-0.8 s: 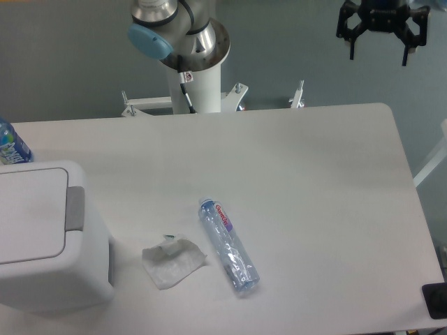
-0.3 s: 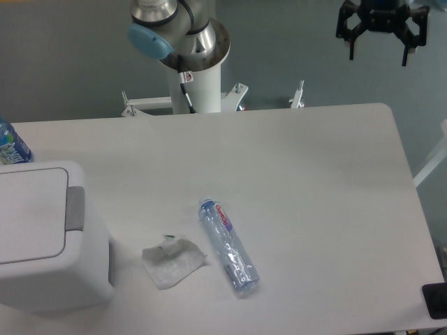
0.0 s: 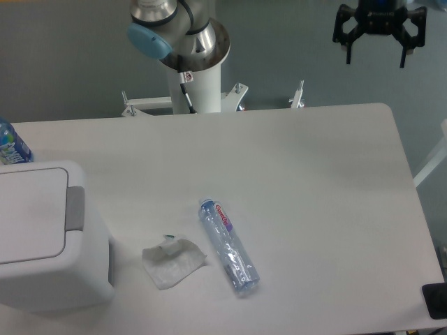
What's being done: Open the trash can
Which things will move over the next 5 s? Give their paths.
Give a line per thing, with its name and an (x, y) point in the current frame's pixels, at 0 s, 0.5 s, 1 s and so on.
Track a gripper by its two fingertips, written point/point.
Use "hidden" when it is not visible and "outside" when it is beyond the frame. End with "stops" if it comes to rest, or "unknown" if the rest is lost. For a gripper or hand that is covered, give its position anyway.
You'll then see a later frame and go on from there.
gripper: (399, 64)/(350, 62) (370, 85)/(320, 89) (289, 151)/(237, 155) (215, 200)/(159, 202) (173, 217)/(117, 215) (156, 217)/(100, 213) (147, 217)/(91, 213) (142, 220)/(88, 215) (142, 220)/(88, 215) (142, 220)/(87, 216) (157, 222)/(96, 219)

